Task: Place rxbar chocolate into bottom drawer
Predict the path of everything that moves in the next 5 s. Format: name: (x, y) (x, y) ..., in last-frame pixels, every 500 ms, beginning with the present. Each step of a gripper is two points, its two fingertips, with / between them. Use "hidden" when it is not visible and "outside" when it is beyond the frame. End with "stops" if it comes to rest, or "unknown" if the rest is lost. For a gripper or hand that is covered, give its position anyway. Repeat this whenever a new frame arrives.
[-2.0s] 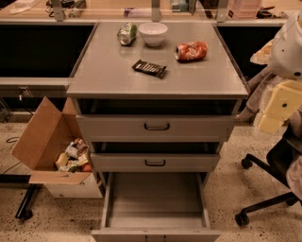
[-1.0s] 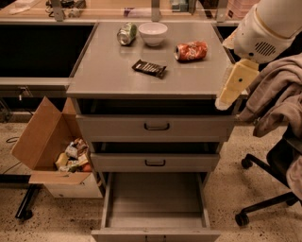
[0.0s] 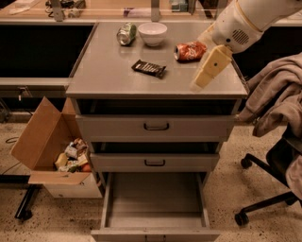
robot gripper with yellow fingers: (194, 89)/(199, 39) (175, 83)/(183, 40) (163, 83)/(176, 44) (159, 80)/(175, 44) (155, 77)/(173, 46) (151, 74)/(169, 47) (145, 73)/(164, 49) (143, 76)/(161, 53) (142, 78)/(156, 58) (142, 75)/(151, 63) (143, 71)/(149, 61)

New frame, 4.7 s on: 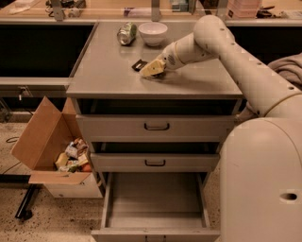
black rxbar chocolate bar: (149, 69) (149, 65) (149, 60) (151, 62) (151, 64) (157, 74) (160, 92) (161, 110) (163, 121) (167, 150) (170, 179)
robot gripper with yellow fingers: (142, 74)/(149, 64) (143, 69)/(150, 60) (145, 64)/(150, 55) (147, 67)/(153, 56) (147, 69)/(152, 55) (154, 82)/(156, 65) (155, 100)/(156, 82) (155, 117)/(155, 99) (158, 128)/(157, 110) (161, 156)/(160, 139) (165, 184)/(164, 168)

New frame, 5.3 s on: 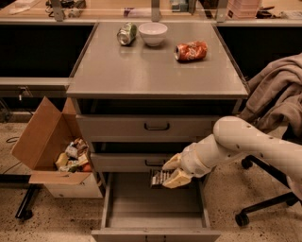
black rxbar chocolate bar: (169, 179) (164, 186) (158, 194) (155, 199) (153, 201) (155, 203) (155, 207) (154, 208) (155, 209) stops
robot gripper with yellow fingers: (164, 184)/(163, 168) (159, 192)/(158, 177) (154, 199)/(153, 184) (151, 205)/(150, 191) (150, 207)/(149, 193) (151, 208)/(151, 195) (152, 211)/(151, 199) (151, 213)/(152, 201) (153, 213)/(154, 202) stops

